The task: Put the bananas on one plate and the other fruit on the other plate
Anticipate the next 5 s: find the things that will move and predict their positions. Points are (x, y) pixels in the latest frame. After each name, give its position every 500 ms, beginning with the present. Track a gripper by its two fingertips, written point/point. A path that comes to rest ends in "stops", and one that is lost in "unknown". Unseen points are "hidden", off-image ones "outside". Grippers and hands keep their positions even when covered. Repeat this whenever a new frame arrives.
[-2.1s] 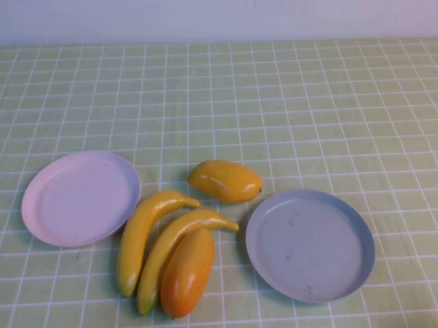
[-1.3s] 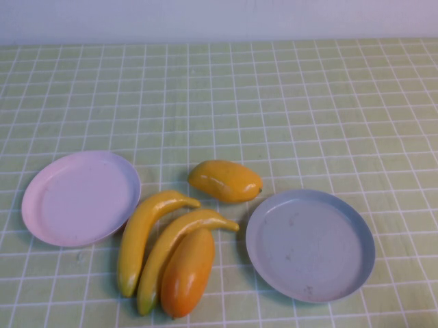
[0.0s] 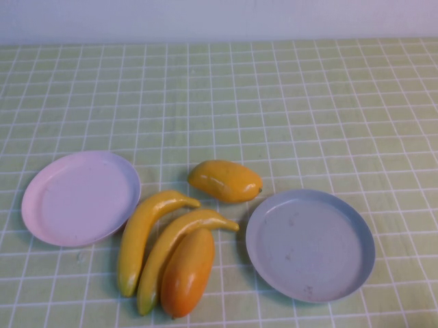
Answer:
orange-red mango: (188, 273) (188, 273) (188, 273) (188, 273) (188, 273) (188, 273) (171, 256) (129, 213) (68, 187) (50, 194) (48, 195)
robot's left gripper: outside outside (101, 237)/(101, 237) (187, 261)/(193, 265) (178, 249)/(215, 274) (174, 259)/(209, 284) (177, 266)/(207, 286) (157, 206)/(189, 228) (38, 173)/(75, 180) (36, 189)/(69, 199) (45, 184)/(81, 197)

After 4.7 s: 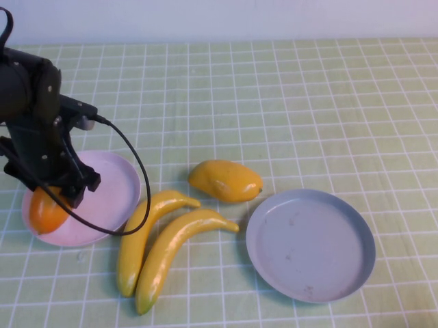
orange-red mango: (51, 197) (46, 194) (42, 191) stops
yellow mango: (225, 181) (225, 181) (225, 181) (225, 181) (228, 179) (230, 177) (232, 164) (186, 155) (134, 165) (99, 193) (90, 203)
robot's left gripper: (44, 188)/(75, 201) (38, 181)/(79, 194) (134, 143)/(158, 162) (214, 155)/(208, 188) (233, 165)/(225, 196) (237, 163)/(230, 194) (235, 159)/(235, 188) (205, 109)/(230, 128) (120, 147)/(152, 163) (83, 185)/(115, 198) (72, 191)/(104, 199)

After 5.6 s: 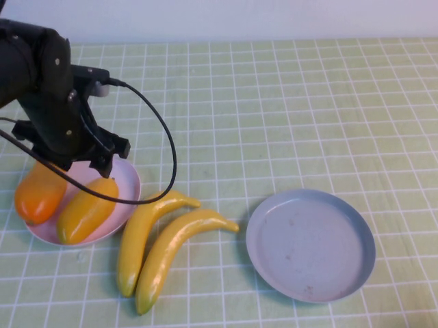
robot's left gripper: (75, 166)/(105, 172) (66, 133)/(66, 133) (21, 219)/(21, 219) (22, 190)/(23, 190) outside outside stops
robot's right gripper: outside outside outside outside outside outside outside outside outside outside (402, 237)/(402, 237)

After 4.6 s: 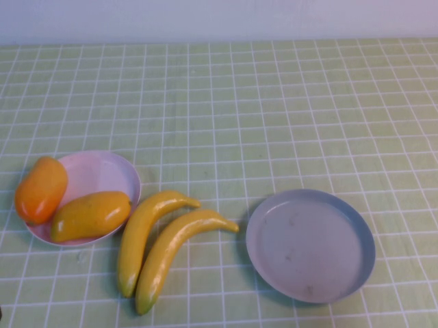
long green-tipped banana: (174, 247) (174, 247) (174, 247) (174, 247) (167, 244) (188, 189) (304, 207) (330, 223) (326, 233) stops
shorter yellow banana: (145, 231) (145, 231) (145, 231) (145, 231) (142, 226) (146, 221) stops
robot's right gripper: outside (369, 241)/(369, 241) (219, 241)/(217, 224) (191, 232)/(184, 211) (191, 240)/(185, 220) (206, 200)/(214, 180) (320, 230)/(342, 221) (352, 256)/(374, 250) (338, 250)/(373, 242) (244, 204)/(253, 172) (171, 215)/(167, 184)

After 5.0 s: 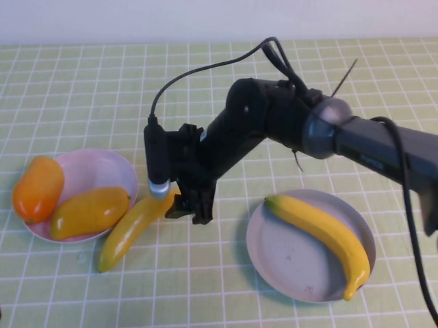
yellow mango: (90, 213) (90, 213) (90, 207) (89, 203) (89, 199) stops
shorter yellow banana: (146, 220) (146, 220) (153, 208) (219, 219) (284, 229) (310, 245) (305, 253) (301, 254) stops
robot's right gripper: (171, 215)/(167, 184) (174, 219)/(169, 191) (179, 206)/(183, 188) (238, 184)/(260, 176) (317, 257)/(343, 256) (330, 275)/(357, 274) (317, 276)/(349, 274) (314, 265)/(337, 262) (367, 281)/(368, 281) (377, 268)/(377, 268) outside

